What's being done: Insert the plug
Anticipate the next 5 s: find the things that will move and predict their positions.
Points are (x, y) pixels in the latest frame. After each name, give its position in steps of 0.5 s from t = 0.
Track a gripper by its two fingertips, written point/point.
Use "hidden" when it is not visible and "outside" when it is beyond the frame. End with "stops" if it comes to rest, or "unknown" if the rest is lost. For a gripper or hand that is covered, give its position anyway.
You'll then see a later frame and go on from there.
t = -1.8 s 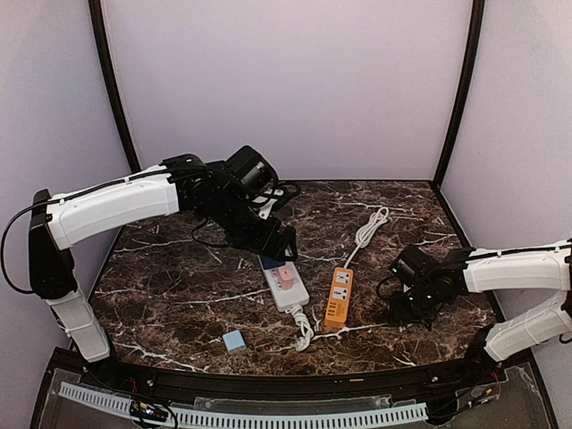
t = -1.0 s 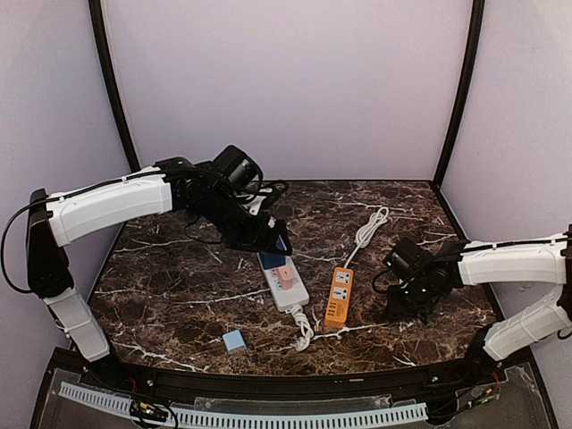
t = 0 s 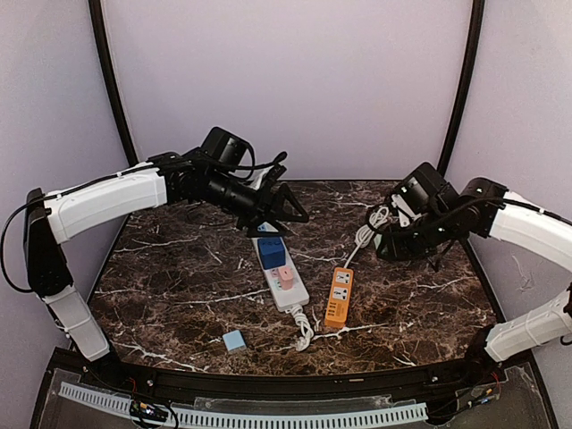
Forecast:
green plug adapter: (382, 243) (365, 236) (356, 232) (350, 230) (346, 235) (344, 239) (345, 244) (344, 251) (335, 256) (316, 253) (307, 250)
robot's left gripper: (285, 233)/(307, 219) (299, 231)/(316, 211) (320, 238)/(336, 218) (328, 240)/(344, 222) (336, 247)/(351, 232) (339, 250)/(352, 238) (344, 250)/(351, 243) (342, 257)/(348, 253) (331, 258)/(337, 255) (313, 255)/(320, 254) (303, 254)/(310, 254)
robot's right gripper: (379, 254)/(394, 253) (365, 248)/(376, 242) (354, 242)/(362, 233) (352, 246)/(358, 236) (348, 248)/(354, 237) (348, 254)/(353, 241) (349, 258)/(354, 244) (350, 262)/(360, 242) (368, 248)/(397, 230) (386, 243)/(422, 237) (388, 243)/(426, 242)

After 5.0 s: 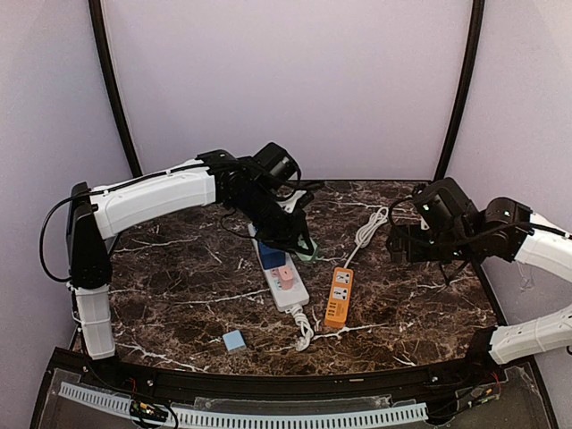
green plug adapter: (307, 250) (308, 252) (316, 267) (332, 280) (341, 287) (341, 287) (341, 288) (340, 289) (336, 287) stops
robot's left gripper: (304, 253)/(311, 253) (306, 255)/(314, 256) (314, 269)/(321, 270) (335, 282)/(343, 284) (338, 289)/(345, 291) (337, 288)/(345, 290) (338, 290)/(346, 292) (337, 290)/(344, 292) (330, 288)/(337, 290) stops
robot's right gripper: (388, 243)/(426, 242) (394, 240)/(432, 241) (414, 253)/(452, 256) (425, 257)/(462, 263) (426, 260)/(463, 267) (428, 262)/(465, 271) (427, 267)/(464, 275) (427, 267)/(463, 276) (427, 269)/(463, 276) (426, 268)/(463, 274) (433, 230)/(471, 236)

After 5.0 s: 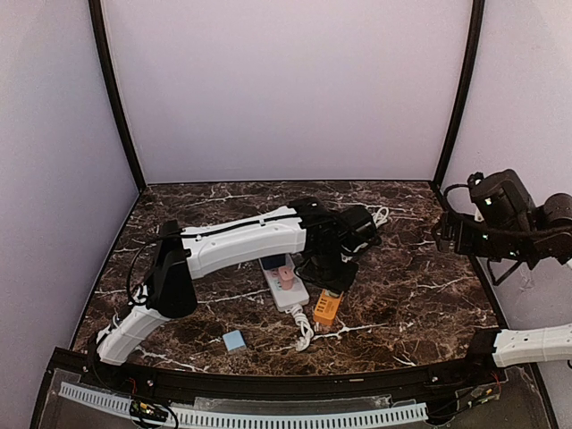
robot's left gripper: (331, 289)/(338, 292) (328, 289)/(336, 292) (326, 290)/(334, 293) (326, 287)/(333, 289) (325, 286)/(333, 288) (309, 289)/(333, 296) (311, 254)/(343, 259) (254, 264)/(287, 272) (212, 298)/(247, 301) (215, 324)/(249, 321) (221, 343)/(249, 335)
robot's right gripper: (433, 230)/(471, 236) (446, 213)/(482, 219) (461, 206)/(494, 213) (469, 201)/(501, 213) (457, 201)/(489, 217) (453, 197)/(486, 213) (443, 189)/(477, 203) (412, 192)/(448, 197) (387, 202)/(422, 202) (378, 212)/(413, 204) (384, 217)/(417, 204)

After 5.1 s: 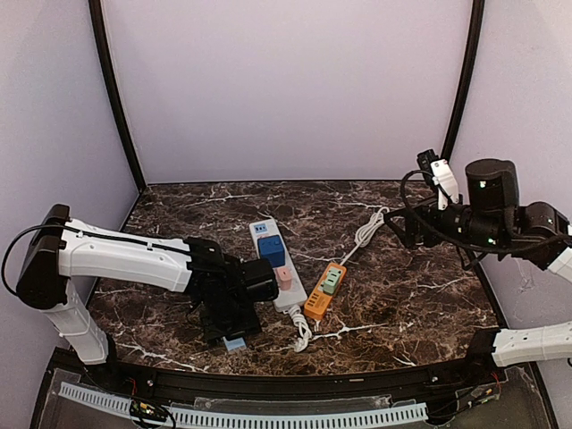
light blue plug: (234, 340) (234, 342) (234, 343) hidden hidden hidden hidden (291, 271) (318, 260) (333, 262) (343, 266)
robot's left gripper: (223, 344)/(251, 335) (224, 352)/(247, 343) (229, 352)/(249, 346) (228, 351)/(247, 346) (229, 350)/(247, 346) (231, 346)/(247, 344) (250, 308)/(267, 311) (284, 276)/(297, 287) (313, 258)/(321, 276) (327, 256)/(333, 275) (337, 262)/(343, 281)
robot's right gripper: (385, 216)/(418, 204) (386, 218)/(418, 205) (386, 218)/(419, 206) (384, 221)/(417, 208) (381, 222)/(414, 210) (380, 221)/(414, 210) (387, 223)/(420, 213) (361, 228)/(391, 221) (353, 241)/(373, 245) (346, 246)/(366, 258) (337, 253)/(354, 264)

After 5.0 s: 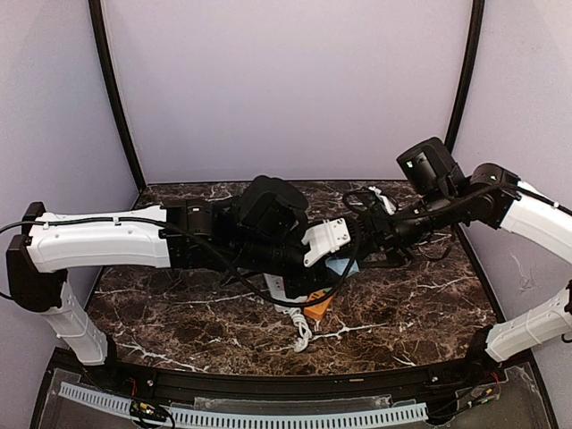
light blue plug: (342, 265) (347, 266) (349, 267) (348, 271) (349, 271) (357, 260) (354, 254) (357, 248) (358, 244) (354, 243) (351, 247)
robot's left gripper: (337, 261)/(342, 280) (340, 263)/(346, 281) (342, 264)/(348, 281) (342, 267)/(348, 284) (340, 253)/(354, 295) (312, 227)/(333, 268) (255, 180)/(285, 216) (208, 186)/(238, 223) (203, 194)/(233, 229) (220, 181)/(254, 212) (220, 173)/(256, 188)
robot's right gripper: (337, 253)/(354, 264) (339, 258)/(352, 267) (341, 260)/(353, 268) (345, 267)/(352, 271) (347, 269)/(354, 273) (355, 255)/(364, 258) (350, 249)/(360, 252) (348, 241)/(357, 246) (354, 236)/(363, 243) (349, 237)/(357, 242) (348, 243)/(357, 248)

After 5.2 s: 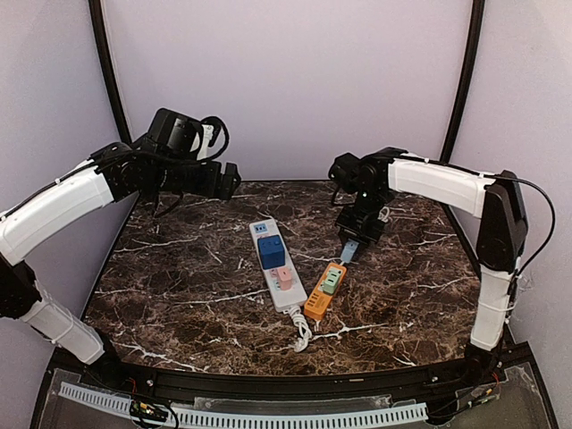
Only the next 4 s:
light blue plug: (349, 250) (345, 256) (339, 262) stops
robot's left gripper: (203, 175)/(240, 181) (199, 185)/(235, 190) (193, 187)/(229, 194) (196, 189)/(232, 196) (199, 190)/(234, 197) (199, 189)/(234, 197) (202, 190)/(237, 199) (202, 190)/(238, 200) (197, 197)/(232, 207)
robot's right gripper: (347, 247)/(355, 251) (343, 252)/(352, 256) (335, 263)/(344, 267) (338, 263)/(347, 266) (336, 263)/(345, 267) (336, 266)/(344, 269) stops

